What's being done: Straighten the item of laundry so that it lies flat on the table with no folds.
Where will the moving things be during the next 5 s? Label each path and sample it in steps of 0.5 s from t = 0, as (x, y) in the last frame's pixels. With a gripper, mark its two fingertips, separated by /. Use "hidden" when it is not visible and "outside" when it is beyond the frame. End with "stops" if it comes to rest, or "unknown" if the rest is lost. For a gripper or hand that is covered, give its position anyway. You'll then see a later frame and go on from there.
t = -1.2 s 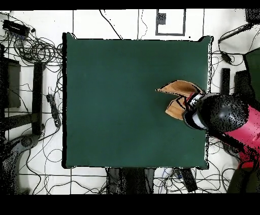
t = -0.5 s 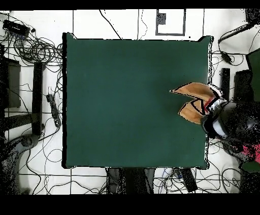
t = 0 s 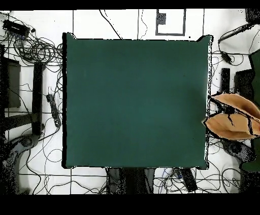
tan cloth: (236, 117) (251, 136) (253, 133) (241, 120) (223, 109) (199, 99) (173, 100) (164, 105) (165, 104) (162, 110) (180, 120)
robot gripper: (253, 123)/(251, 127) outside outside outside (244, 114)/(243, 118) (213, 101)/(212, 105) (181, 102)/(179, 105) (168, 109)/(165, 111) (168, 109)/(165, 111) (168, 112)/(165, 114) (189, 126)/(186, 128)

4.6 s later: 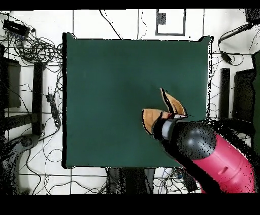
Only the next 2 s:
tan cloth: (162, 114) (187, 123) (216, 148) (216, 137) (227, 149)
robot gripper: (169, 116)/(166, 118) (197, 130)/(195, 133) (234, 151)/(232, 155) (238, 145)/(235, 149) (248, 158)/(245, 161)

